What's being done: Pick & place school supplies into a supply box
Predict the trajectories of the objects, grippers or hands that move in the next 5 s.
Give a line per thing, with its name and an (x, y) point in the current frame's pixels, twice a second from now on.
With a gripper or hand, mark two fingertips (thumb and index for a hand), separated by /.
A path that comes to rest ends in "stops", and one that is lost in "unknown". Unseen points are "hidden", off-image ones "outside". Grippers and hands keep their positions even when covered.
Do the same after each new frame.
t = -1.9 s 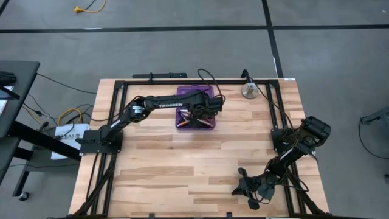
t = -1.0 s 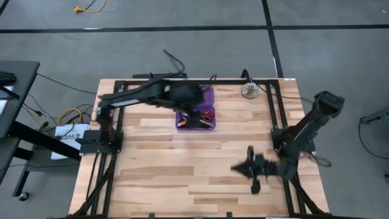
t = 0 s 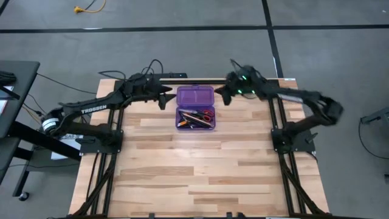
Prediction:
hand on the right: outside (216, 213)/(219, 205) (213, 205)/(214, 196) (213, 194)/(215, 186) (214, 192)/(216, 184) (213, 196)/(215, 187) (214, 196)/(217, 188) (216, 196)/(219, 189) (216, 198)/(219, 190) (213, 195)/(215, 186) (211, 196)/(214, 187)
robot's left gripper: (174, 89)/(177, 95) (163, 82)/(167, 87) (162, 79)/(166, 84) stops
robot's right gripper: (215, 92)/(215, 92) (200, 90)/(200, 89) (197, 91)/(196, 86) (199, 81)/(200, 75) (200, 85)/(200, 79) (200, 90)/(200, 84) (199, 91)/(199, 86) (199, 91)/(199, 87) (199, 89)/(199, 88) (200, 84)/(200, 84) (200, 80)/(200, 80)

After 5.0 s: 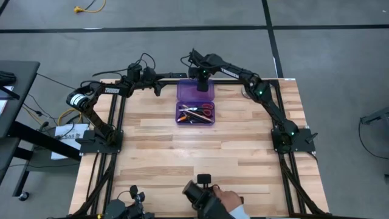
purple plastic supply box: (196, 102) (195, 103) (195, 103) (195, 105) (195, 104) (196, 106) (196, 108) stops
red-handled scissors: (199, 109) (199, 110) (198, 111) (198, 113) (199, 114) (199, 115) stops
light wooden pencil: (198, 116) (197, 117) (197, 117) (196, 119) (196, 120) (197, 121) stops
hand on the right: (211, 196)/(214, 187) (211, 200)/(213, 191) (211, 204)/(213, 194) (211, 208)/(213, 198) (213, 211)/(215, 202) (213, 215)/(216, 206) outside outside outside outside outside
robot's right gripper: (200, 80)/(200, 80) (202, 79)/(202, 79) (201, 78)/(201, 78) (200, 81)/(200, 81) (202, 81)/(202, 81) (203, 81)/(203, 81) (203, 84)/(203, 84) (204, 88)/(204, 88) (205, 88)/(205, 88) (202, 92)/(202, 92) (213, 92)/(213, 92)

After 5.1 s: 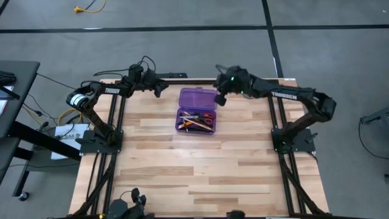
hand on the right: outside outside outside outside (226, 206)/(230, 197) (224, 205)/(228, 197) (218, 204)/(221, 195) (216, 206)/(219, 196) (216, 209)/(218, 200) (215, 212)/(217, 203) (214, 216)/(216, 207)
robot's left gripper: (165, 81)/(169, 86) (169, 84)/(172, 88) (169, 84)/(172, 88) (169, 83)/(172, 88) (169, 83)/(172, 88) (169, 83)/(172, 88) (169, 83)/(172, 88) (168, 82)/(172, 87) (168, 82)/(172, 87) (166, 80)/(170, 83) (177, 80)/(179, 80)
robot's right gripper: (213, 87)/(213, 87) (204, 81)/(204, 80) (202, 86)/(202, 82) (205, 91)/(205, 88) (202, 90)/(203, 86) (203, 90)/(203, 88) (204, 89)/(204, 89) (204, 83)/(204, 83) stops

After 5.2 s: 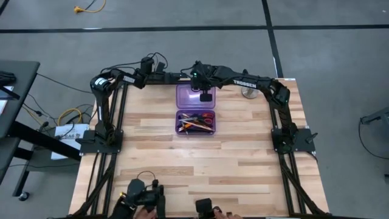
purple plastic supply box: (196, 109) (198, 109) (200, 109) (202, 109) (201, 109) (201, 109) (202, 109) (202, 110) (204, 115) (204, 119) (204, 119)
red-handled scissors: (199, 119) (201, 117) (204, 116) stops
light wooden pencil: (198, 125) (201, 124) (204, 122) stops
hand on the left: (155, 212)/(146, 207) (156, 214)/(148, 209) (156, 216)/(150, 211) (157, 217)/(152, 213) (157, 218)/(152, 214) outside outside outside outside outside outside
robot's left gripper: (179, 79)/(181, 79) (183, 82)/(185, 83) (187, 86)/(189, 88) (188, 87)/(190, 88) (189, 87)/(191, 89) (190, 88)/(191, 90) (191, 88)/(191, 91) (192, 92)/(192, 94) (195, 99)/(192, 102) (198, 109)/(193, 111) (198, 116)/(192, 118)
robot's right gripper: (201, 85)/(201, 85) (200, 85)/(200, 85) (200, 83)/(200, 83) (200, 84)/(200, 84) (201, 87)/(201, 83) (206, 87)/(206, 83) (219, 84)/(220, 81) (225, 74)/(226, 72) stops

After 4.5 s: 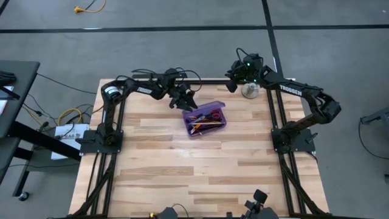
robot's left gripper: (198, 109)/(193, 111) (198, 116)/(192, 118) (195, 118)/(189, 120) (190, 109)/(184, 113) (186, 87)/(187, 95) (186, 89)/(187, 97) (186, 91)/(187, 98) (188, 94)/(188, 101) (190, 98)/(190, 106) (190, 110)/(190, 117) (190, 102)/(189, 110)
robot's right gripper: (225, 74)/(227, 72) (226, 76)/(228, 74) (211, 117)/(211, 115) (205, 136)/(205, 134) (200, 140)/(200, 140) (199, 137)/(199, 137) (202, 130)/(202, 130) (202, 129)/(202, 129) (208, 115)/(208, 115) (210, 118)/(210, 118) (208, 108)/(208, 108)

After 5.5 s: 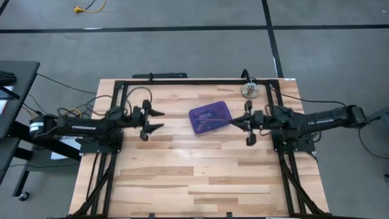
robot's left gripper: (166, 113)/(165, 123) (162, 137)/(161, 147) (154, 147)/(152, 157) (157, 150)/(152, 160) (158, 146)/(155, 156) (146, 155)/(139, 164) stops
robot's right gripper: (227, 121)/(227, 121) (237, 134)/(237, 134) (239, 140)/(239, 140) stops

